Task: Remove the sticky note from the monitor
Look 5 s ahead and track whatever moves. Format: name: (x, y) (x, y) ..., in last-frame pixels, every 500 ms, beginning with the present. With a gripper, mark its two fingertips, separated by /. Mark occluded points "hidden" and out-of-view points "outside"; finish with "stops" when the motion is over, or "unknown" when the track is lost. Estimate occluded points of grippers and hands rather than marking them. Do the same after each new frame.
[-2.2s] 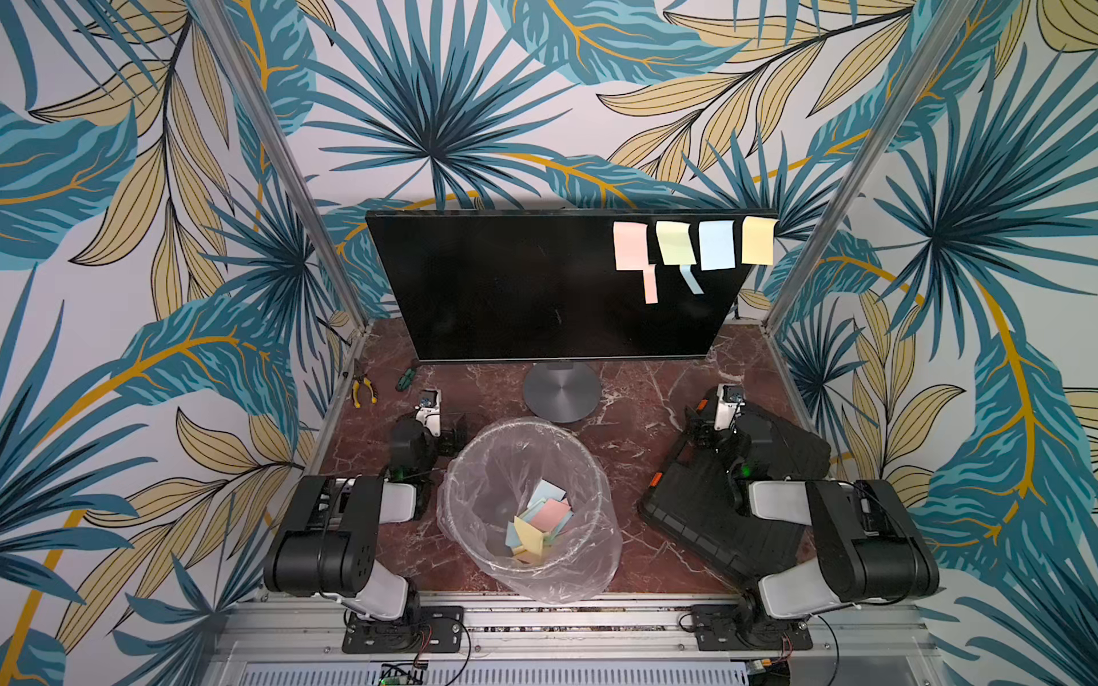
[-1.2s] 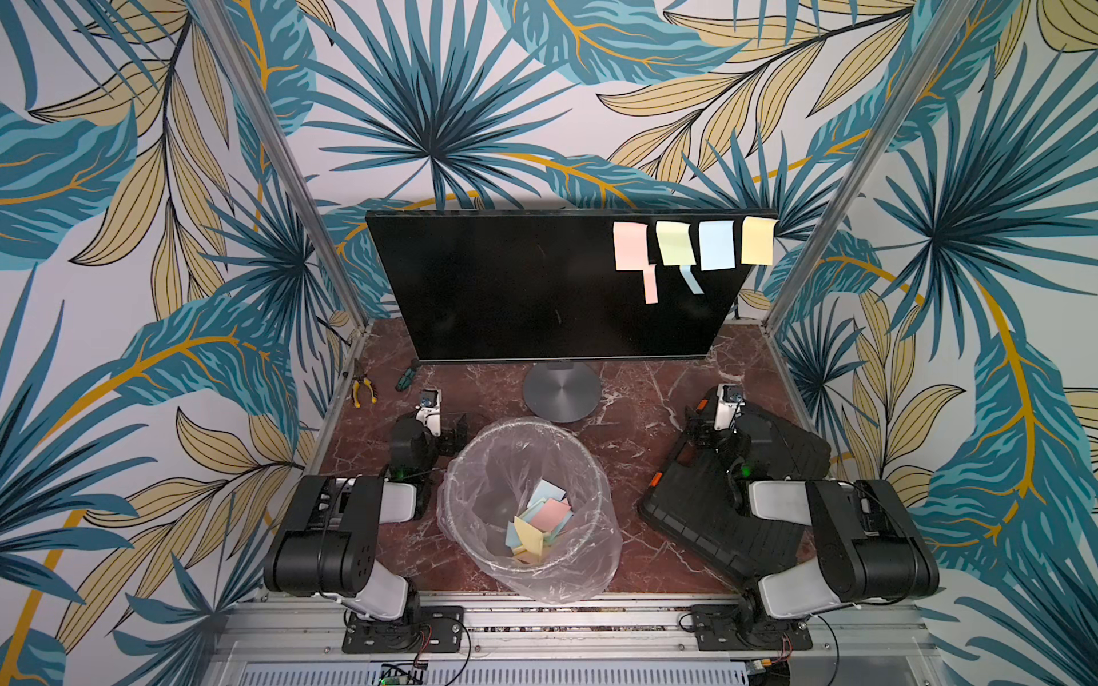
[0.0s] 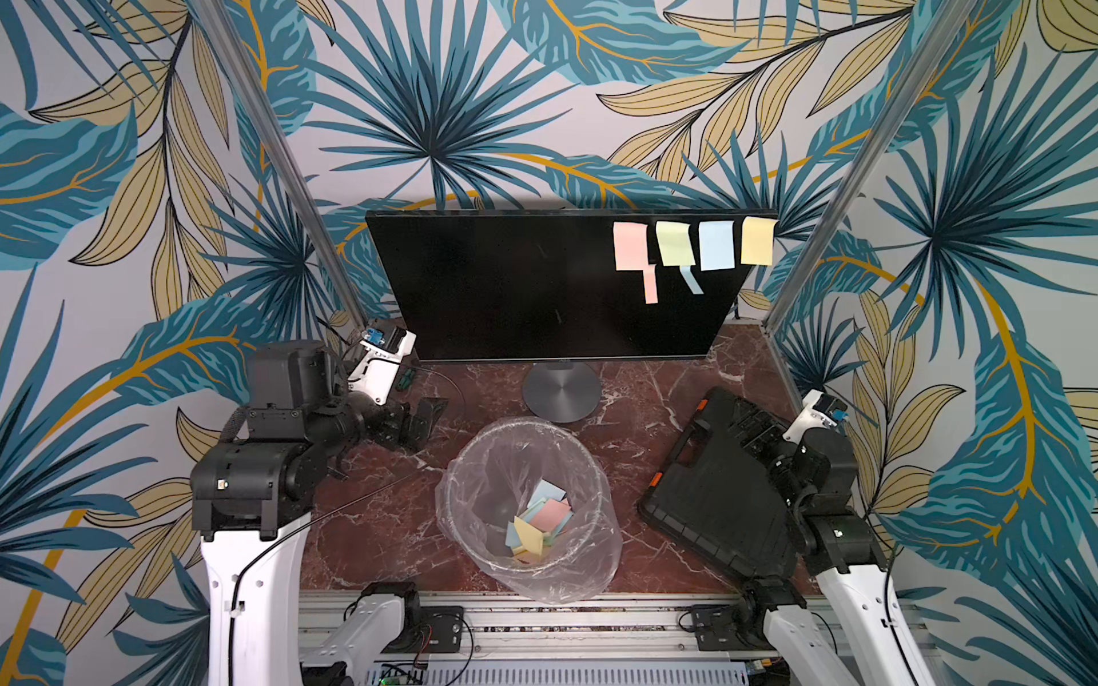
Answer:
robot's left gripper: (394, 375)/(446, 401) (451, 436)/(484, 462) (462, 435)/(491, 463) (474, 439)/(491, 455) stops
robot's right gripper: (737, 399)/(771, 424) (717, 411)/(754, 432) (713, 412)/(749, 433) (719, 412)/(757, 433) (719, 380)/(747, 401) (744, 304)/(760, 330) (760, 268)/(764, 293) (763, 252)/(765, 275) (761, 242)/(760, 265) (764, 242)/(763, 255) (767, 247)/(767, 247)

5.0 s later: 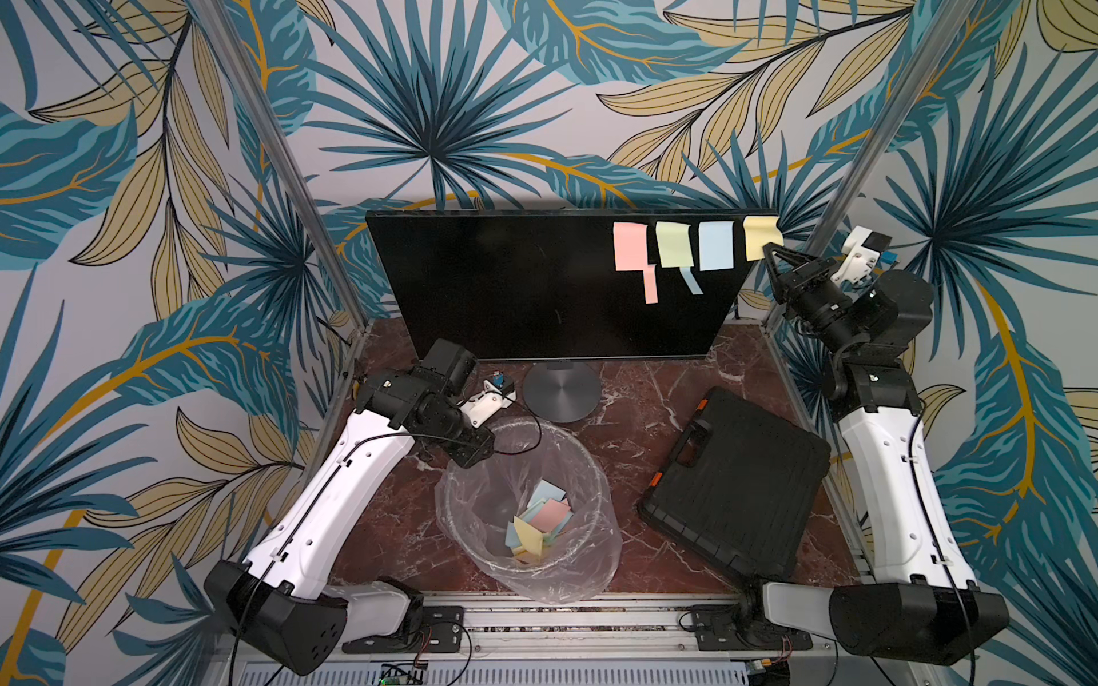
yellow sticky note: (762, 237) (770, 233) (798, 213) (695, 314) (582, 429) (567, 495) (559, 522) stops
robot's right gripper: (767, 247)/(767, 247) (776, 236)/(776, 237) (801, 226)/(801, 226) (706, 322)/(706, 322) (593, 431)/(593, 430) (541, 491)/(547, 480) (537, 493)/(549, 468) (596, 421)/(618, 406) (701, 352)/(725, 360) (732, 313)/(745, 331) (746, 294)/(752, 313)

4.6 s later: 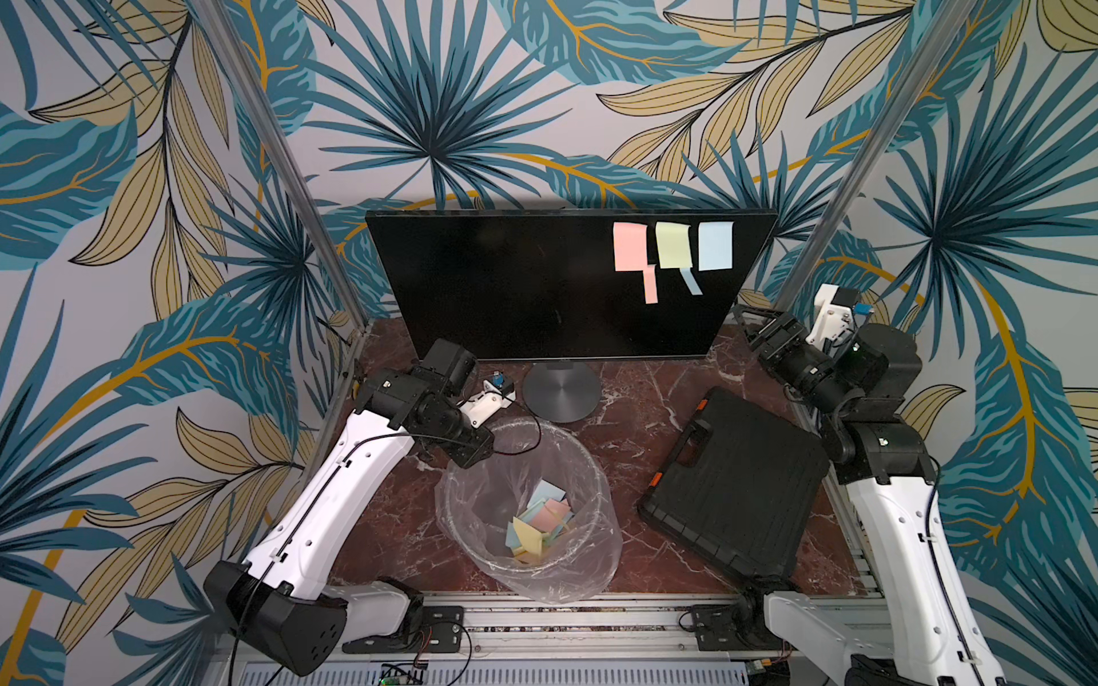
blue sticky note: (715, 245) (715, 245) (715, 245) (715, 245) (715, 245) (718, 244) (739, 230) (685, 300) (611, 392) (536, 484) (527, 492)
robot's right gripper: (736, 308)/(747, 326) (749, 291)/(754, 310) (744, 275)/(747, 293) (728, 255)/(730, 271) (722, 253)/(723, 261) (723, 258)/(723, 258) (742, 246)/(743, 246) (705, 284)/(706, 284) (608, 430)/(609, 430) (544, 498)/(544, 497) (526, 510)/(538, 480)

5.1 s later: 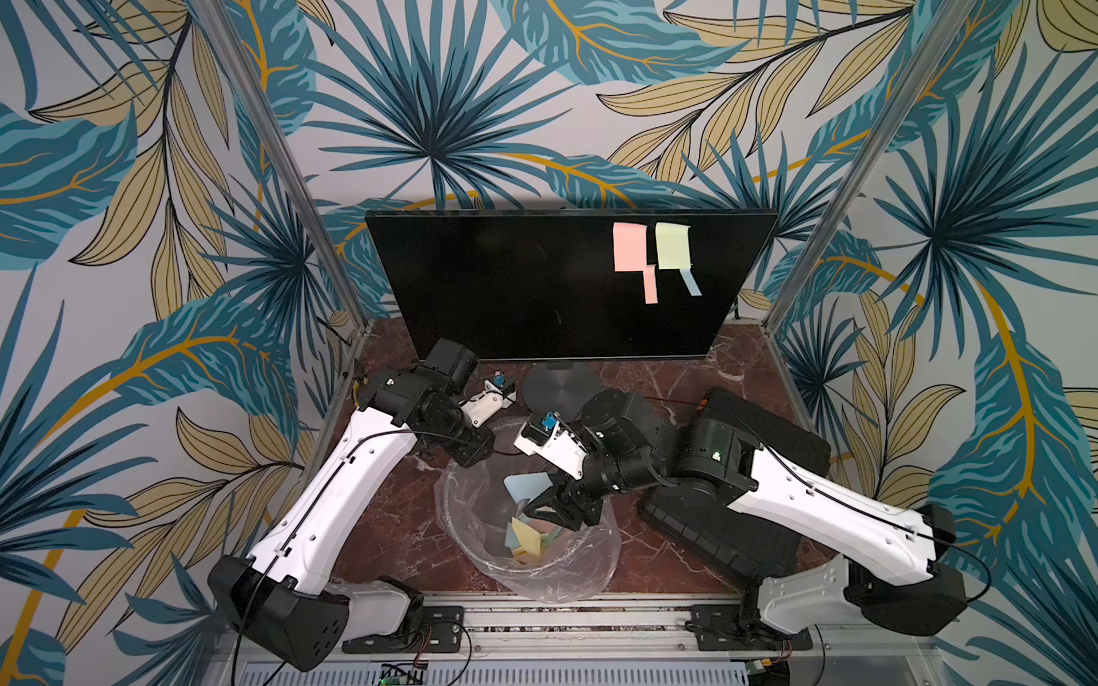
blue sticky note: (528, 489) (511, 504) (516, 504) (520, 503) stops
robot's right gripper: (526, 513)/(538, 479) (504, 531)/(519, 492) (521, 503)/(545, 458) (577, 455)/(604, 419) (656, 335)/(684, 338) (677, 275)/(691, 293) (670, 253)/(677, 274) (671, 244)/(674, 264) (674, 246)/(674, 250) (685, 240)/(685, 241) (694, 246)/(694, 247)

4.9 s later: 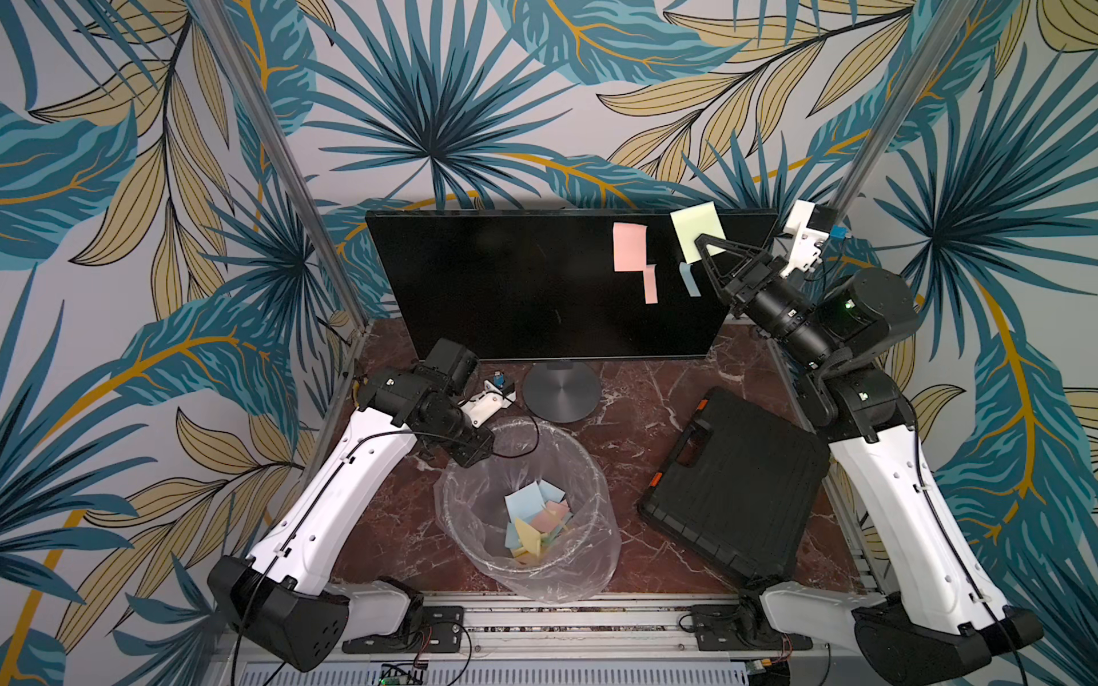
light green sticky note: (698, 232) (645, 307) (599, 382) (554, 457) (528, 490) (515, 495) (514, 493) (529, 475) (517, 494) (527, 475) (537, 465)
robot's right gripper: (698, 239)/(698, 239) (648, 313)/(649, 313) (610, 390)/(611, 389) (569, 461)/(570, 460) (527, 506)/(528, 505) (508, 521)/(520, 484) (499, 532)/(517, 492) (511, 509)/(537, 466) (499, 539)/(519, 492) (512, 509)/(540, 462) (514, 512)/(540, 462)

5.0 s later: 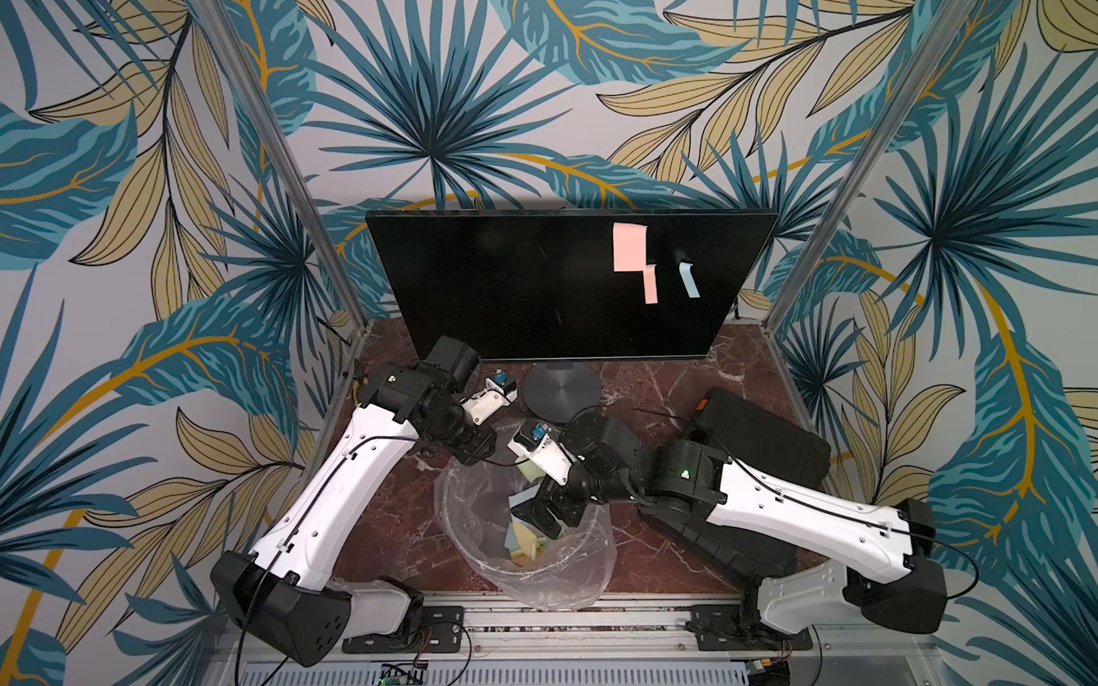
light green sticky note: (537, 465) (530, 469) (523, 474) (516, 478) (535, 503) stops
robot's left gripper: (477, 439)/(492, 453) (467, 404)/(501, 443) (478, 406)/(512, 445) (491, 417)/(521, 453) (488, 427)/(515, 467) (466, 421)/(498, 464) (438, 417)/(478, 453) (439, 426)/(479, 458) (445, 427)/(481, 457) (453, 432)/(486, 461) (455, 433)/(487, 461)
robot's right gripper: (514, 512)/(540, 462) (524, 525)/(545, 474) (518, 531)/(533, 478) (505, 527)/(521, 473) (506, 497)/(531, 449) (511, 509)/(531, 459) (549, 467)/(579, 423) (580, 419)/(618, 399) (600, 376)/(638, 371) (608, 347)/(642, 350) (611, 286)/(633, 298)

